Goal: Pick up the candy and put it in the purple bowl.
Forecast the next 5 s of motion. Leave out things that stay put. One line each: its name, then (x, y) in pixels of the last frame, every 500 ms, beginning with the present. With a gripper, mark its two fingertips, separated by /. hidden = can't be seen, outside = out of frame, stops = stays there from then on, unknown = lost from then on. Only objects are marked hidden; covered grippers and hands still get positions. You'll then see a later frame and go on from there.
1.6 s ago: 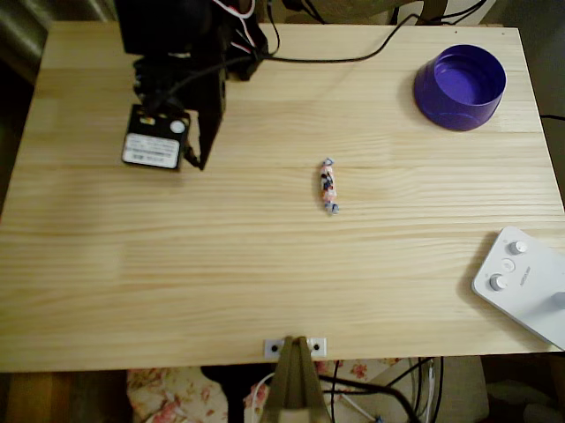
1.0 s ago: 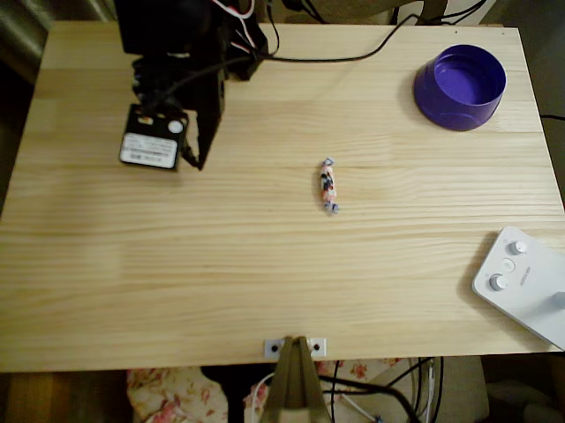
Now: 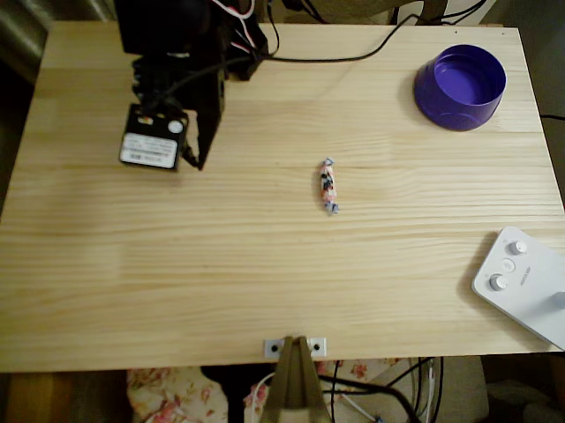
gripper: (201, 169)/(201, 169) (201, 169)/(201, 169) (202, 169)/(202, 169) (202, 169)/(202, 169) (207, 169)/(207, 169) (208, 165)/(208, 165) (216, 141)/(216, 141) (263, 115)/(263, 115) (308, 130)/(308, 130) (336, 161)/(336, 161) (340, 165)/(325, 163)

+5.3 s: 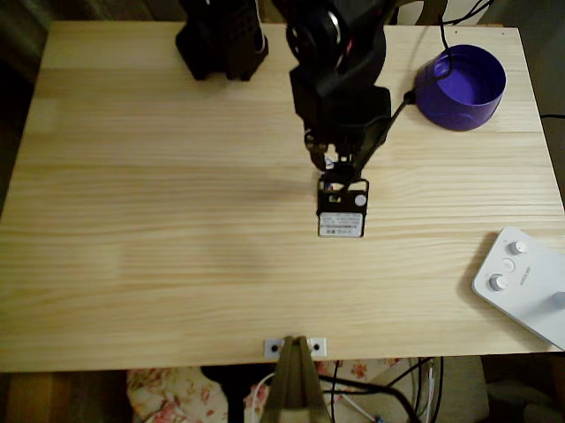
wrapped candy: (328, 186) (328, 186) (328, 186) hidden hidden hidden (365, 85) hidden hidden (490, 5) (508, 33)
gripper: (344, 171)/(323, 169) (337, 182)/(317, 179) (334, 188)/(304, 183) (336, 185)/(328, 183) (327, 181)/(319, 179) (329, 161)/(319, 161) (370, 99)/(358, 104) outside outside (492, 6)/(488, 16) (511, 32)/(507, 41)

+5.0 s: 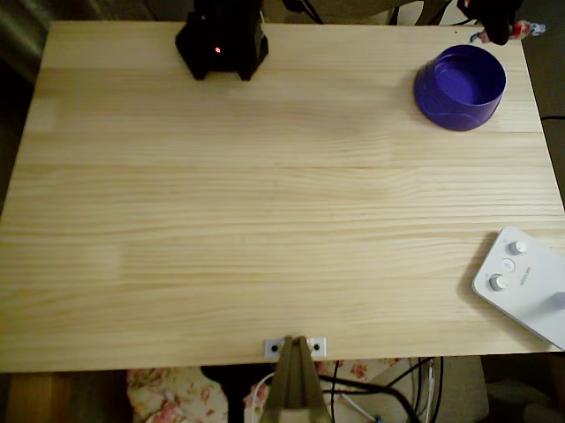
wrapped candy: (508, 33) (501, 45) (482, 70) (463, 96) stops
gripper: (511, 32)/(507, 41) (504, 45)/(500, 53) (501, 48)/(492, 65) (503, 48)/(481, 86) (501, 46)/(500, 46) (414, 143)/(414, 143) (279, 196)/(279, 196) (229, 188)/(228, 188) (214, 176)/(214, 176) (216, 168)/(216, 168) (216, 168)/(216, 168)

